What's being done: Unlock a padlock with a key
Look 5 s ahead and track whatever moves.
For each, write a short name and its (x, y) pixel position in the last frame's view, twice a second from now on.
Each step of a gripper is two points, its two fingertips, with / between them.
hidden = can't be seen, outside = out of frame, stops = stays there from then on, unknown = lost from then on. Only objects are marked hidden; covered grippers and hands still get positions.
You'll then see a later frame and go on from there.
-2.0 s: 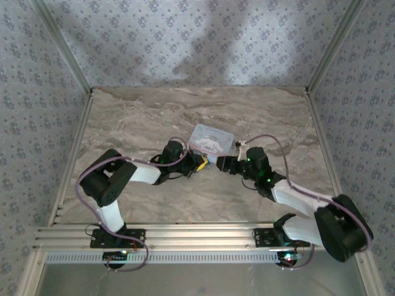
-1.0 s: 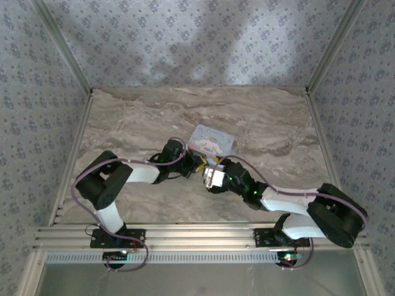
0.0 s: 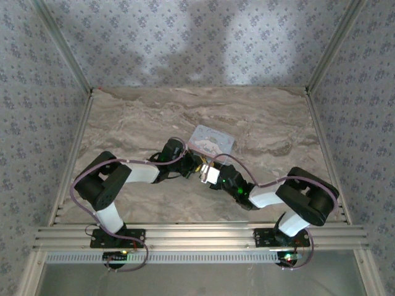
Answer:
robot's left gripper: (205, 161)/(205, 161) (205, 161)/(205, 161) (204, 161)/(205, 161) (204, 160)/(204, 160) (203, 159)/(203, 159) (203, 158)/(203, 158) (202, 161)/(204, 158) (193, 160)/(199, 151) (174, 143)/(183, 133) (182, 125)/(194, 119) (190, 128)/(203, 123)
robot's right gripper: (207, 169)/(210, 163) (208, 167)/(209, 165) (208, 166)/(208, 166) (207, 165)/(207, 165) (207, 164)/(207, 164) (206, 163)/(207, 163) (206, 163)/(207, 163) (207, 162)/(207, 162) stops

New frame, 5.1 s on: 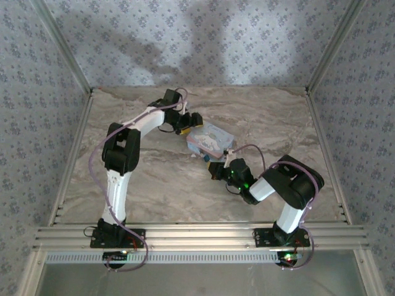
light blue cartoon tin box: (210, 141) (206, 140) (204, 140) (203, 141) stops
small silver key: (209, 162) (210, 164) (211, 165) (205, 167) (203, 168) stops
robot's left gripper: (190, 129)/(202, 124) (181, 132)/(192, 126) (177, 135)/(188, 129) (174, 138)/(185, 131) (172, 141)/(183, 134) stops
robot's right gripper: (209, 162)/(210, 162) (210, 164)/(211, 164) (211, 165)/(212, 165) (212, 163)/(216, 164) (206, 158)/(214, 158) (202, 155)/(209, 156) (200, 155)/(206, 156) (200, 155)/(204, 156) (202, 155)/(205, 156) (204, 157)/(205, 158) (205, 158)/(205, 158)

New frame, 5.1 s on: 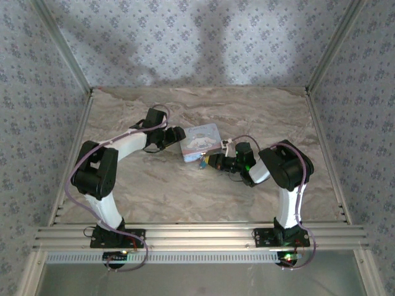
small blue padlock: (203, 163) (203, 163) (203, 163) (201, 162) (203, 161) (207, 159) (213, 158) (220, 161) (229, 173) (230, 191) (228, 194)
small silver key: (201, 168) (201, 168) (200, 168) (198, 167) (201, 166) (205, 163) (209, 161) (217, 164) (226, 178) (228, 197) (228, 200)
robot's left gripper: (172, 142)/(183, 136) (172, 143)/(184, 137) (172, 143)/(184, 137) (172, 142)/(183, 136) (171, 145)/(183, 139) (171, 147)/(183, 141) (168, 148)/(182, 141) (158, 136)/(175, 128) (137, 137)/(156, 131) (131, 135)/(151, 129) (131, 135)/(151, 129)
robot's right gripper: (205, 158)/(205, 158) (205, 158)/(206, 159) (204, 157)/(205, 157) (203, 156)/(204, 156) (207, 156)/(207, 156) (211, 154)/(211, 154) (216, 154)/(216, 154) (225, 155)/(225, 155) (233, 168)/(233, 168) (233, 186)/(233, 186) (230, 188)/(230, 188)

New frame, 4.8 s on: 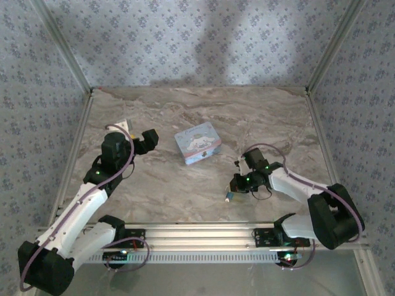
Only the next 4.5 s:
robot's left gripper: (131, 135)/(151, 129) (131, 135)/(150, 129) (119, 136)/(139, 128) (111, 137)/(131, 128) (105, 143)/(127, 134) (94, 148)/(117, 139) (99, 151)/(121, 144) (102, 151)/(124, 146) (106, 144)/(128, 140) (108, 136)/(129, 134)
robot's right gripper: (231, 188)/(231, 188) (228, 186)/(231, 186) (240, 163)/(248, 163) (261, 147)/(279, 149) (272, 148)/(294, 153) (269, 145)/(290, 149) (265, 142)/(285, 144) (264, 139)/(285, 140) stops

